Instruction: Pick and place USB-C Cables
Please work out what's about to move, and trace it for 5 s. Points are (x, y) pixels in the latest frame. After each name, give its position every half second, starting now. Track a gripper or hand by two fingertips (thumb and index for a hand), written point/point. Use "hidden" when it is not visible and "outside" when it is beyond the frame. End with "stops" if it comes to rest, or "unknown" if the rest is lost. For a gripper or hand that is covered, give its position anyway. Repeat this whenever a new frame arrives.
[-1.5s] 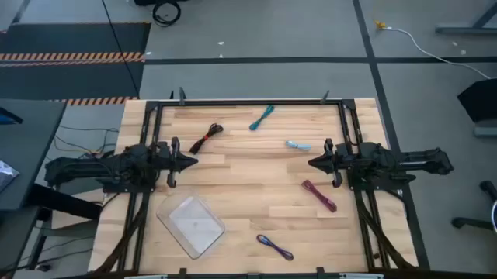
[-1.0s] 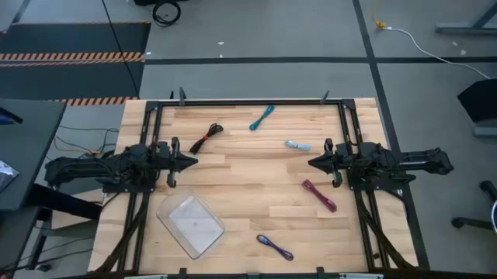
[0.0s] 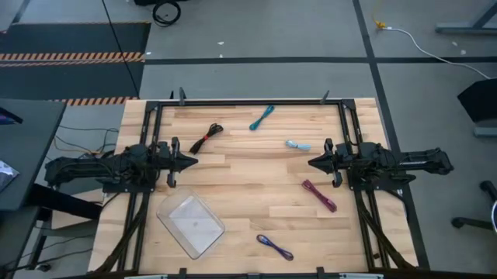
maroon bundled cable: (319, 195) (319, 195) (319, 195) (319, 195) (319, 195) (319, 195) (319, 195) (319, 195) (321, 195) (293, 188) (252, 182)
robot's left gripper: (198, 161)/(198, 161) (198, 161)/(198, 161) (197, 157)/(197, 157) (190, 150)/(190, 150) (189, 117)/(191, 125) (201, 102)/(208, 114) (193, 95)/(202, 107) (195, 94)/(203, 107) (195, 96)/(203, 108) (190, 92)/(199, 104) (183, 102)/(191, 114)
robot's right gripper: (308, 164)/(308, 162) (310, 161)/(309, 159) (311, 159)/(311, 157) (313, 152)/(313, 151) (316, 130)/(317, 124) (318, 160)/(321, 152) (319, 190)/(323, 183) (315, 197)/(319, 190) (317, 198)/(320, 192) (295, 190)/(295, 190) (247, 182)/(247, 181)

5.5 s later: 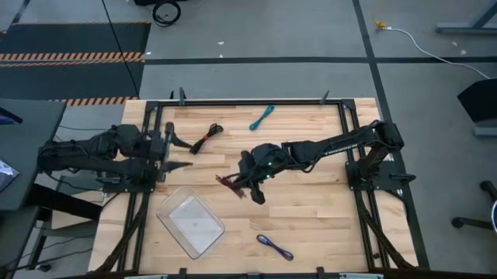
maroon bundled cable: (231, 186) (220, 163) (220, 165) (216, 163) (213, 160) (207, 166) (195, 195) (195, 211) (203, 219) stops
robot's left gripper: (196, 149)/(193, 164) (211, 153)/(209, 169) (220, 153)/(219, 169) (224, 150)/(223, 164) (224, 154)/(224, 156) (211, 169)/(211, 170) (195, 201)/(195, 202) (195, 208)/(193, 212) (199, 201)/(195, 210) (204, 190)/(201, 199) (205, 191)/(203, 201)
robot's right gripper: (231, 187)/(231, 187) (219, 163)/(219, 162) (220, 167)/(220, 167) (220, 163)/(220, 162) (222, 161)/(222, 158) (257, 147)/(258, 136) (282, 132)/(284, 123) (289, 130)/(293, 122) (297, 138)/(300, 130) (297, 146)/(299, 138) (299, 149)/(302, 142)

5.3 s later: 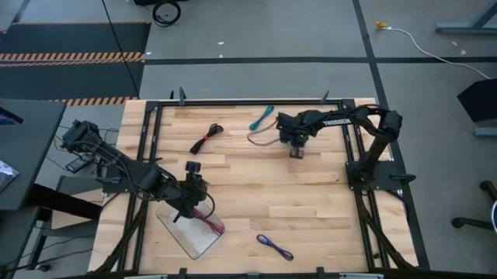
light blue bundled cable: (297, 145) (260, 151) (233, 158) (222, 165) (217, 166) (217, 162) (216, 163) (215, 165) stops
robot's left gripper: (209, 182)/(208, 192) (199, 161)/(200, 172) (207, 158)/(208, 170) (215, 155)/(216, 167) (216, 160)/(216, 172) (213, 162)/(213, 173) (211, 158)/(212, 169) (217, 159)/(218, 174) (219, 156)/(220, 174) (223, 160)/(224, 169) (224, 167)/(224, 170)
robot's right gripper: (295, 143)/(296, 142) (257, 149)/(257, 148) (228, 164)/(228, 162) (215, 170)/(215, 168) (217, 168)/(217, 167) (221, 161)/(221, 159) (218, 166)/(218, 164) (218, 165)/(218, 163) (219, 168)/(218, 167) (219, 172)/(218, 170) (222, 169)/(221, 160)

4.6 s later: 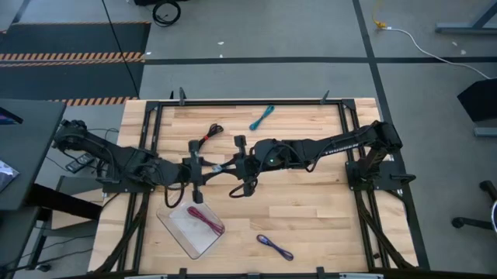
light blue bundled cable: (217, 168) (219, 167) (210, 176) hidden hidden hidden (195, 221) (202, 228) stops
human hand: outside outside outside outside outside outside outside outside (288, 277)/(285, 265) (290, 271)/(287, 256) (292, 269)/(290, 254)
robot's left gripper: (224, 165)/(225, 168) (223, 167)/(223, 169) (215, 175)/(215, 177) (197, 208)/(197, 210) (187, 220)/(186, 222) (190, 223)/(188, 225) (195, 214)/(192, 221) (200, 185)/(199, 196) (197, 177)/(197, 189) stops
robot's right gripper: (219, 172)/(218, 169) (223, 167)/(223, 158) (232, 158)/(231, 150) (235, 153)/(235, 144) (234, 153)/(235, 145) (234, 153)/(235, 145) (235, 148)/(236, 140) (243, 129)/(244, 121) (262, 122)/(261, 116) stops

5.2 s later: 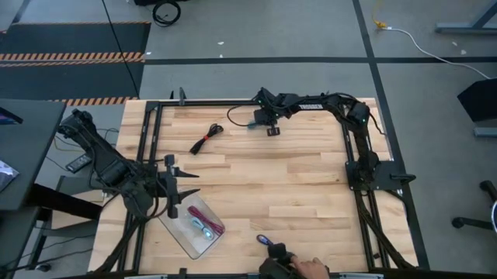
teal bundled cable: (260, 118) (242, 148) (224, 177) (219, 176) (219, 180) (217, 189) (199, 204) (184, 217) (194, 226) stops
robot's left gripper: (199, 177)/(200, 189) (199, 174)/(200, 186) (200, 171)/(202, 183) (217, 172)/(220, 189) (222, 172)/(225, 190) (220, 184)/(221, 186) (201, 214)/(200, 216) (183, 209)/(182, 214) (193, 205)/(189, 218) (207, 196)/(204, 206) (212, 195)/(209, 205)
robot's right gripper: (265, 122)/(264, 119) (245, 126)/(245, 126) (228, 173)/(228, 173) (221, 174)/(221, 174) (223, 176)/(223, 176) (226, 172)/(225, 168) (266, 192)/(265, 188) (267, 201)/(266, 197) (268, 203)/(268, 199) (282, 230)/(282, 226) (279, 242)/(279, 233)

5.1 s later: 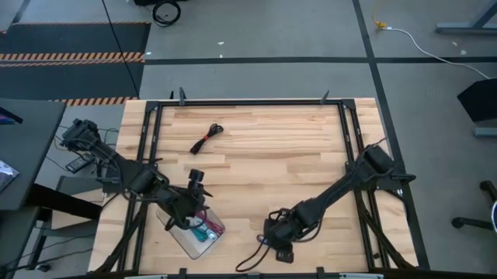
purple bundled cable: (275, 247) (275, 247) (274, 249) (256, 228) (235, 214) (223, 207) (220, 205) (212, 209) (200, 216) (181, 218) (195, 224)
robot's left gripper: (212, 197)/(209, 208) (207, 207)/(204, 218) (203, 214)/(199, 225) (204, 213)/(200, 224) (211, 203)/(209, 215) (220, 198)/(220, 211) (225, 201)/(223, 213) (225, 204)/(225, 206) (207, 216)/(207, 218) (183, 216)/(182, 220) (186, 211)/(182, 222)
robot's right gripper: (280, 249)/(280, 239) (278, 264)/(282, 253) (282, 250)/(283, 249) (266, 231)/(266, 231) (235, 216)/(235, 215) (231, 206)/(231, 205) (226, 202)/(226, 201) (227, 201)/(226, 199) (236, 196)/(234, 185) (233, 184)/(232, 174) (230, 176)/(231, 166)

